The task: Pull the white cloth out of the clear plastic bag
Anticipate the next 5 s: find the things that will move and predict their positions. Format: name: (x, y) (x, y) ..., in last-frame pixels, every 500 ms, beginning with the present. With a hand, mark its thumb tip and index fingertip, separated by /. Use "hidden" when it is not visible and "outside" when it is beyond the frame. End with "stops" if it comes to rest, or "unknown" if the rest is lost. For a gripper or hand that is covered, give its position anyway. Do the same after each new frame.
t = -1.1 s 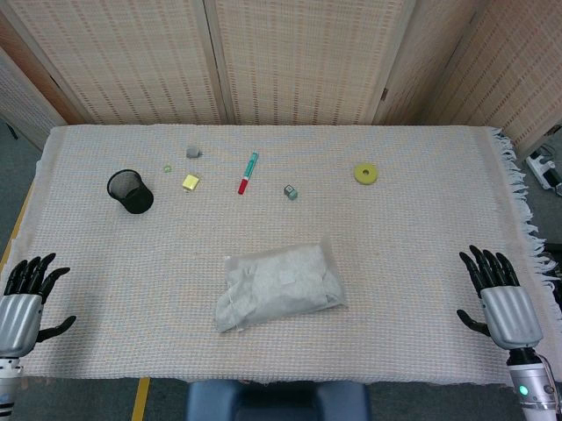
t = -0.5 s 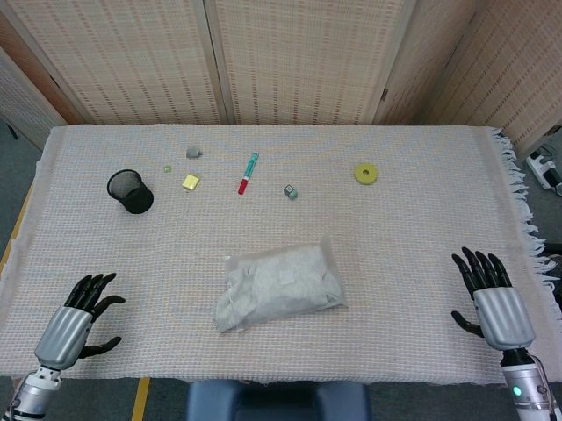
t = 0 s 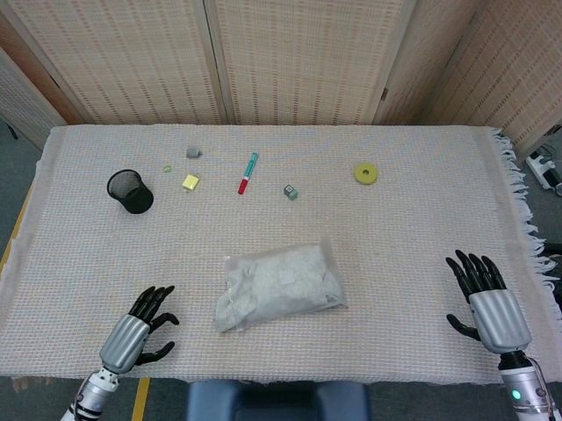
white cloth: (278, 286) (278, 286) (278, 286) (279, 285) (281, 283) (282, 282) (282, 282) (282, 281) (282, 281) (266, 285) (240, 290)
clear plastic bag: (284, 282) (284, 282) (284, 282) (285, 282) (286, 282) (287, 281) (287, 281) (287, 280) (291, 278) (318, 271) (356, 265)
left robot hand: (174, 343)/(178, 324) (207, 338)/(212, 317) (221, 333)/(224, 315) (227, 329)/(227, 317) (230, 327)/(231, 320) (228, 323)/(228, 316) (227, 322)/(229, 314) (227, 321)/(227, 314) (222, 318)/(223, 311) (195, 304)/(194, 297) (169, 297)/(169, 271)
right robot hand: (447, 316)/(446, 258) (446, 317)/(444, 259) (446, 318)/(443, 260) (423, 315)/(420, 272) (380, 310)/(379, 294) (358, 306)/(357, 293) (348, 307)/(349, 296) (346, 301)/(347, 296) (350, 295)/(352, 292) (383, 279)/(386, 276) (426, 266)/(424, 255)

